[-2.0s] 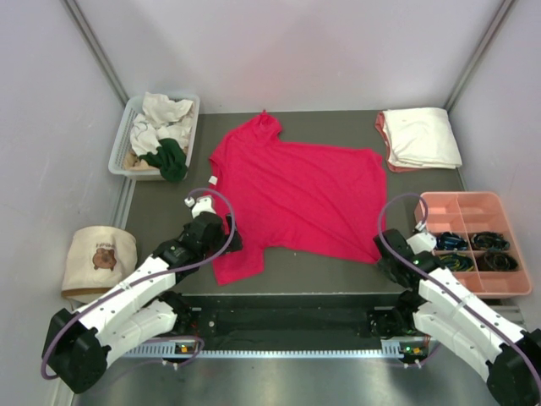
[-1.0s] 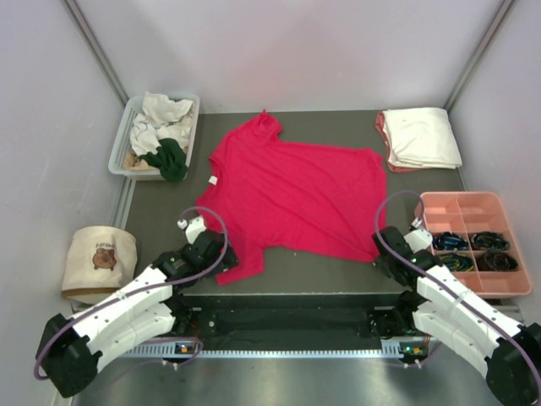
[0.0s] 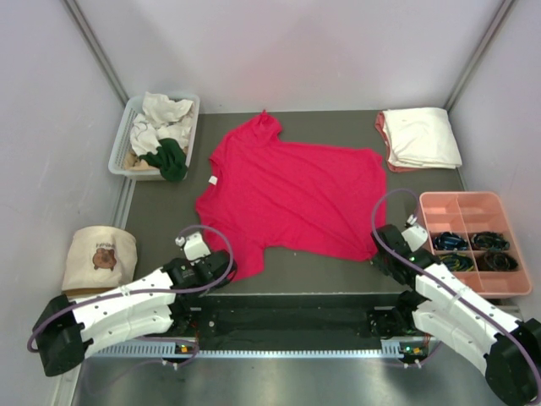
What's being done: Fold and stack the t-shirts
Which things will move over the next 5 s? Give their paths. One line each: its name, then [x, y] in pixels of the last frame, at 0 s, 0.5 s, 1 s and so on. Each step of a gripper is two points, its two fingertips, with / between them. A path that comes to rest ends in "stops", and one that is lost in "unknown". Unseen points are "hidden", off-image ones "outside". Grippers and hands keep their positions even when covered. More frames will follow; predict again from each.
red t-shirt: [288, 196] [289, 195] [290, 193] [292, 188] [293, 183] [293, 179] [292, 177] [292, 176] [292, 175] [292, 176] [292, 180]
robot's left gripper: [214, 280]/[222, 276] [219, 278]/[219, 278] [237, 228]/[237, 228] [223, 199]/[223, 199] [223, 173]/[223, 173] [230, 159]/[230, 159] [231, 151]/[231, 151] [224, 147]/[224, 147] [224, 150]/[224, 150] [219, 154]/[219, 154] [204, 193]/[204, 193]
robot's right gripper: [378, 260]/[378, 260] [378, 260]/[378, 260] [379, 242]/[379, 242] [380, 238]/[380, 238] [390, 231]/[390, 231] [394, 224]/[394, 224] [390, 211]/[390, 211] [391, 206]/[391, 206] [389, 199]/[389, 199] [388, 200]/[388, 200] [390, 222]/[390, 222]

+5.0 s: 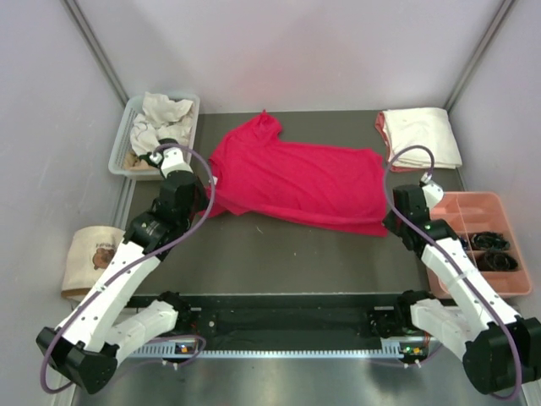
robot's left gripper: [204, 189]/[204, 189] [209, 222]/[209, 222] [211, 205]/[211, 205] [218, 174]/[218, 174] [213, 165]/[213, 165] [216, 163]/[216, 163] [213, 162]/[213, 162] [212, 162]/[212, 162] [216, 164]/[216, 164] [223, 160]/[223, 160] [216, 154]/[242, 148]
robot's right gripper: [391, 219]/[391, 219] [389, 237]/[389, 237] [388, 242]/[388, 242] [386, 223]/[386, 223] [395, 222]/[395, 222] [393, 221]/[393, 221] [390, 209]/[390, 209] [386, 209]/[386, 209] [381, 203]/[392, 210] [385, 206]/[396, 213] [387, 212]/[398, 220]

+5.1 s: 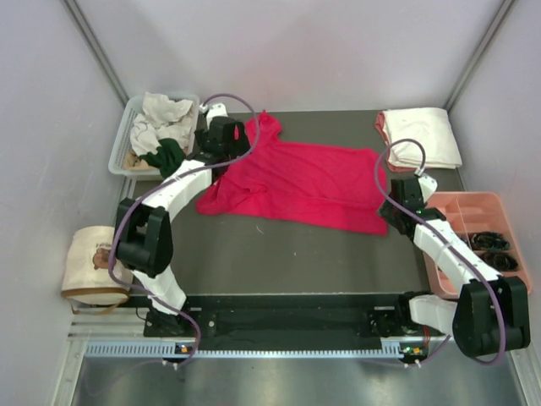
robot's left gripper: [215, 150]/[242, 143] [194, 178]/[222, 167] [175, 204]/[203, 190] [176, 210]/[204, 196] [177, 214]/[205, 200] [177, 215]/[205, 201] [178, 215]/[206, 202] [179, 216]/[206, 203] [180, 218]/[207, 204] stops
robot's right gripper: [384, 211]/[396, 219] [314, 194]/[327, 194] [272, 176]/[283, 171] [246, 191]/[255, 183] [245, 195]/[253, 187] [249, 190]/[249, 190] [258, 182]/[258, 182] [262, 165]/[262, 165] [268, 160]/[268, 160] [270, 169]/[287, 164] [247, 157]/[269, 149]

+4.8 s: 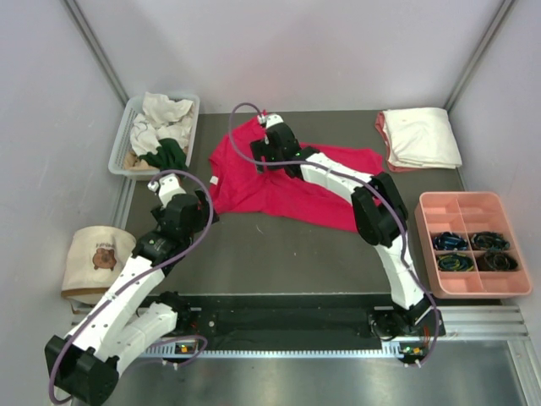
robot's left gripper: [182, 220]/[210, 208] [186, 219]/[213, 208] [194, 215]/[220, 205] stops
robot's right gripper: [257, 165]/[278, 158] [258, 167]/[280, 159] [335, 182]/[362, 184] [370, 214]/[396, 224] [380, 230]/[397, 239] [383, 231]/[393, 237] [382, 234]/[391, 239] [382, 231]/[391, 236] [382, 225]/[392, 231] stops

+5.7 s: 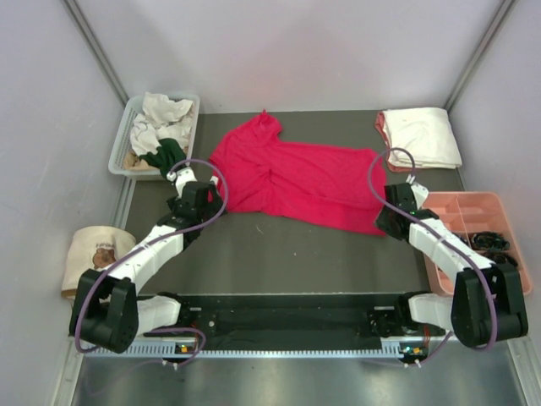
red t-shirt: [292, 177] [292, 177] [292, 177] [292, 177] [292, 177] [292, 177] [292, 177] [292, 178] [292, 184] [288, 195] [286, 204]
robot's left gripper: [193, 216]/[219, 205] [192, 217]/[217, 206] [192, 217]/[217, 206] [190, 217]/[216, 205] [190, 221]/[215, 210] [191, 217]/[215, 205] [198, 211]/[211, 204] [204, 204]/[204, 204] [195, 199]/[195, 199] [194, 222]/[194, 222] [189, 241]/[189, 241]
robot's right gripper: [382, 224]/[392, 230] [380, 224]/[390, 229] [379, 228]/[389, 234] [382, 230]/[382, 230] [382, 230]/[382, 230] [382, 230]/[382, 230] [382, 230]/[382, 230] [383, 231]/[383, 231] [384, 237]/[384, 237] [385, 240]/[385, 240] [386, 247]/[386, 247]

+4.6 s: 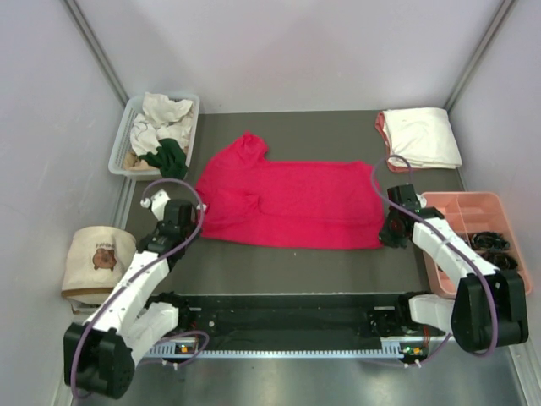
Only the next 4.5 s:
red t-shirt: [287, 199] [286, 206] [286, 212] [287, 215] stops
robot's left gripper: [192, 230]/[192, 230] [191, 247]/[191, 247] [198, 257]/[198, 257] [194, 258]/[194, 258] [192, 261]/[198, 254] [167, 230]/[188, 207] [191, 190]/[218, 180] [193, 171]/[220, 162] stops
robot's right gripper: [385, 242]/[385, 242] [387, 247]/[387, 247] [390, 253]/[390, 253] [393, 258]/[393, 258] [386, 250]/[403, 268] [386, 225]/[405, 241] [375, 183]/[396, 193] [371, 182]/[384, 188] [375, 184]/[388, 191] [373, 181]/[383, 186]

